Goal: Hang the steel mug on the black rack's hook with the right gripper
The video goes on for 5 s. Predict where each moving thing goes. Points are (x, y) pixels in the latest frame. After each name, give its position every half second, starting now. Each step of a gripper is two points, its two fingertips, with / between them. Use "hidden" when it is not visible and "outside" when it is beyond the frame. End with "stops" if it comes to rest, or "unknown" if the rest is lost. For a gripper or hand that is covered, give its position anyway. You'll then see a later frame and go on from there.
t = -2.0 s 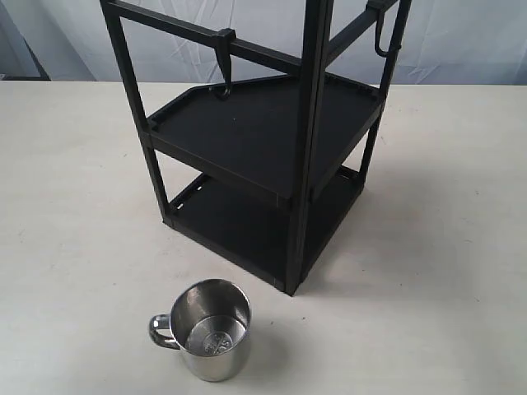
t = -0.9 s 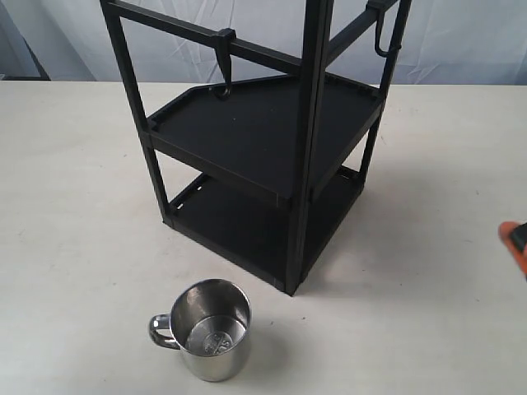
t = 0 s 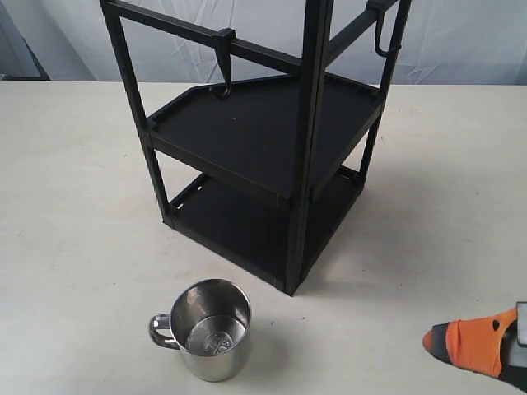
steel mug: (208, 330) (208, 330) (208, 330) (208, 330) (208, 330) (185, 326) (135, 295) (109, 185) (189, 149) (209, 148) (220, 146)
robot's right gripper: (435, 351)/(435, 352) outside (381, 252)/(381, 252) (259, 389)/(298, 383) (220, 346)/(261, 351) (242, 340)/(253, 342) (198, 320)/(201, 322) (127, 253)/(129, 257) (220, 200)/(220, 204) (225, 206)/(225, 209) (245, 203)/(245, 207)

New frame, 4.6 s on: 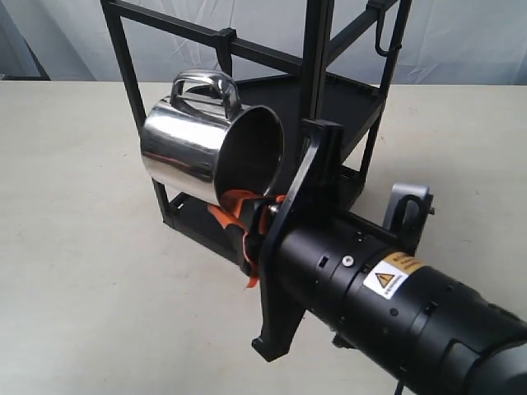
steel mug: (212, 147) (222, 146) (232, 144) (238, 147) (239, 152) (239, 152) (236, 152) (231, 149) (233, 149) (224, 144) (225, 146)
robot's right gripper: (221, 204)/(221, 208) (246, 208)/(246, 212) (235, 195)/(234, 198) (242, 198)/(241, 201) (242, 205)/(241, 208) (242, 207)/(242, 211) (246, 191)/(239, 229) (249, 183)/(240, 230) (248, 175)/(243, 223) (263, 150)/(269, 199) (243, 125)/(267, 163)

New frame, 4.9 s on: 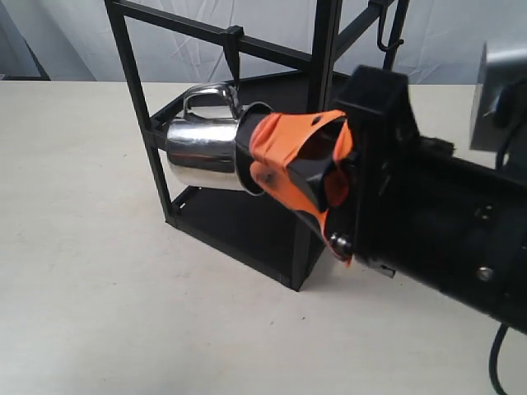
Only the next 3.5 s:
robot's right gripper: (237, 141)/(262, 179) (283, 102)/(319, 91) (455, 122)/(487, 123) outside outside stops

